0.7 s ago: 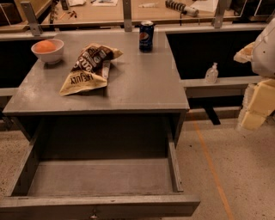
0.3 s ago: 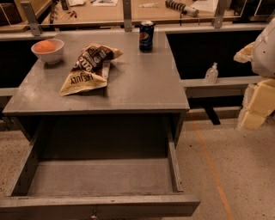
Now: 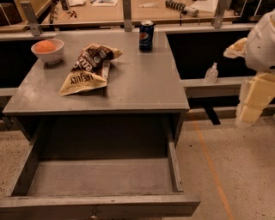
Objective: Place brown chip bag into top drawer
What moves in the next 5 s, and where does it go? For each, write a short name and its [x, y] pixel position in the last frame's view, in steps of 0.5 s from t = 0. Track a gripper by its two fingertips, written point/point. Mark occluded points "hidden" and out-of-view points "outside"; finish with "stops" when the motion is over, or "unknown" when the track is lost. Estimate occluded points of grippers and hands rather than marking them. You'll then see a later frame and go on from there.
robot gripper with yellow fingers: [224, 55]/[240, 126] [184, 43]/[219, 106] [167, 34]/[208, 96] [148, 29]/[194, 88] [110, 38]/[166, 82] [84, 49]/[147, 82] [74, 48]/[135, 75] [61, 48]/[121, 69] [55, 58]/[109, 71] [60, 69]/[95, 75] [68, 74]/[88, 76]

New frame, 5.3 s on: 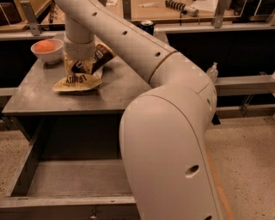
brown chip bag: [84, 67] [85, 72] [84, 78] [80, 89] [70, 112] [63, 138] [64, 147] [73, 151] [95, 161] stops
robot gripper with yellow fingers: [71, 75]/[86, 76] [72, 79]/[88, 81] [72, 83]/[87, 85] [67, 93]/[81, 95] [57, 117]/[70, 120] [50, 144]/[63, 148] [51, 155]/[64, 160] [52, 151]/[73, 165] [52, 129]/[94, 174] [72, 121]/[118, 179] [80, 117]/[127, 180]

